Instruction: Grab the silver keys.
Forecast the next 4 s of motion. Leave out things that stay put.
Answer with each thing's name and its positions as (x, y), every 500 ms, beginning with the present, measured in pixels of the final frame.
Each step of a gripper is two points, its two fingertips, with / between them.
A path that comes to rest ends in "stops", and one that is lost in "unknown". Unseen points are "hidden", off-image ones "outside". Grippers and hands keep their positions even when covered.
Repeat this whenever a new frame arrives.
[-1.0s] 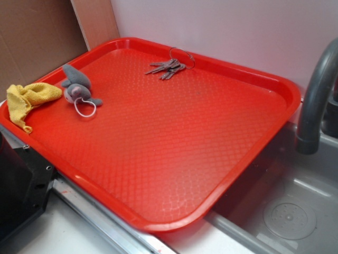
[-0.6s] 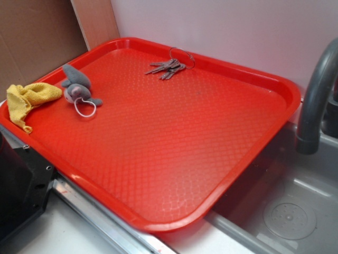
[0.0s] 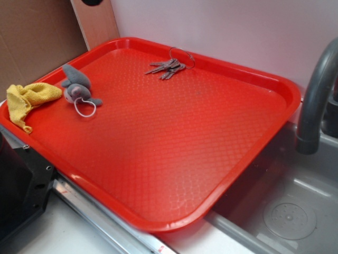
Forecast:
silver keys on a ring: (170, 67) (170, 67) (170, 67) (170, 67) (170, 67) (170, 67) (170, 67) (170, 69) (146, 48)
robot's right gripper: outside outside outside (141, 3)/(158, 25) (161, 24)/(172, 48) (175, 40)/(185, 63) (179, 57)/(188, 75) (182, 61)/(186, 69) (141, 28)/(145, 32)

